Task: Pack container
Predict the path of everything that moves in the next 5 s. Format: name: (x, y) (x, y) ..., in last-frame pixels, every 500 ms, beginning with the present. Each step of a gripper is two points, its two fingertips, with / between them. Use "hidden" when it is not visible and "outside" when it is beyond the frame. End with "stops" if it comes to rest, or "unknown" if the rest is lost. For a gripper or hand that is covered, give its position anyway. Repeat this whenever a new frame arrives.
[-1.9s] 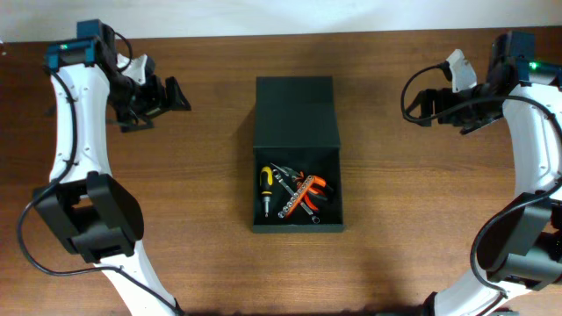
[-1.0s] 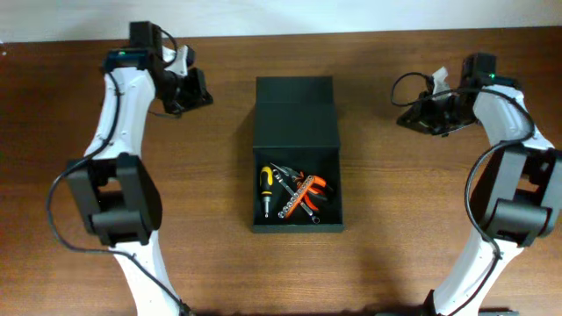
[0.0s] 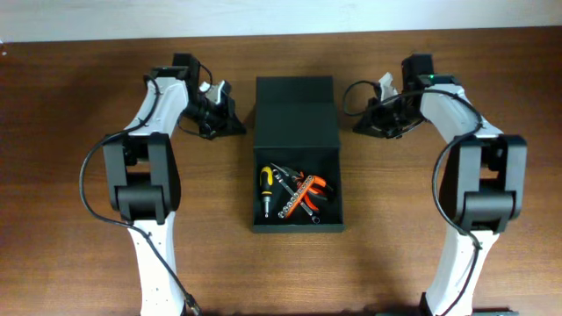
dark green hinged box: (297, 155) (297, 155) (297, 155) (297, 155) (297, 155) (296, 154) (297, 151) (299, 140) (299, 139) (298, 138) (295, 136)
robot's left gripper: (242, 131)/(242, 131) (242, 134)/(242, 134) (248, 136)/(248, 136) (251, 137)/(251, 137) (253, 134)/(253, 134) (255, 131)/(255, 131) (260, 121)/(260, 121) (255, 109)/(255, 109) (258, 101)/(258, 101) (233, 100)/(233, 100) (239, 104)/(239, 104)
robot's right gripper: (355, 129)/(355, 129) (346, 136)/(346, 136) (341, 136)/(341, 136) (337, 136)/(337, 136) (336, 135)/(336, 135) (332, 128)/(332, 128) (329, 121)/(329, 121) (345, 102)/(345, 102) (343, 101)/(343, 101) stops

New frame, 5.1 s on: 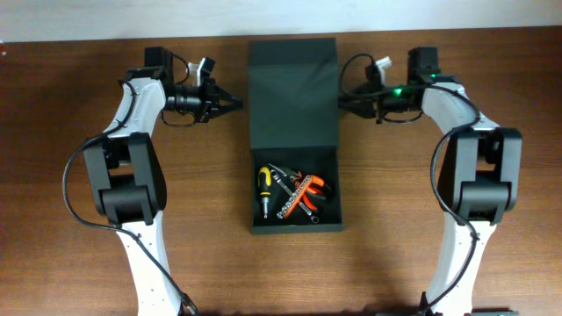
dark green hinged box: (294, 136) (285, 139) (284, 133) (288, 161) (292, 177) (294, 190) (294, 195) stops
robot's left gripper: (240, 105)/(240, 105) (248, 101)/(248, 101) (249, 89)/(249, 89) (254, 98)/(254, 98) (285, 122)/(285, 122) (267, 130)/(267, 130) (204, 150)/(204, 150) (195, 158)/(195, 158) (175, 178)/(175, 178) (160, 218)/(186, 218) (148, 211)/(205, 209)
robot's right gripper: (334, 102)/(334, 102) (325, 105)/(325, 105) (326, 98)/(326, 98) (331, 88)/(331, 88) (341, 99)/(341, 99) (367, 135)/(367, 135) (401, 175)/(401, 175) (374, 195)/(374, 195) (433, 254)/(434, 253) (440, 276)/(478, 268) (457, 252)/(518, 250)

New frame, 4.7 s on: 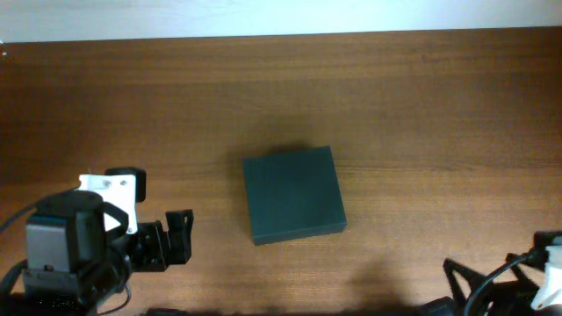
robot's right gripper: (447, 260)/(506, 255) (457, 251)/(519, 250) (458, 251)/(519, 250) (458, 251)/(520, 250) (474, 265)/(536, 274) (504, 203)/(560, 225) (488, 177)/(537, 193) (465, 167)/(513, 181) (440, 168)/(491, 174) (429, 174)/(477, 179) (417, 180)/(462, 184)

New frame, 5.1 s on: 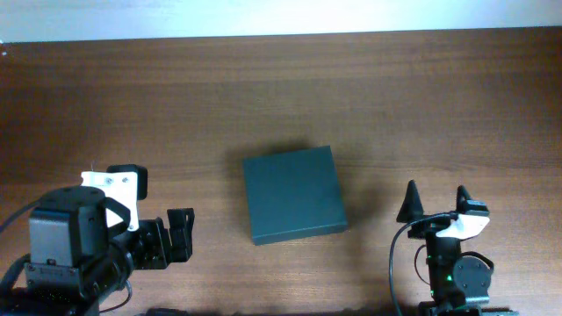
robot's left gripper: (148, 212)/(205, 209) (148, 212)/(205, 209) (148, 212)/(205, 209) (147, 219)/(204, 216) (136, 185)/(199, 194) (146, 185)/(205, 198) (143, 183)/(198, 191) (143, 189)/(194, 191) (149, 194)/(197, 197) stops

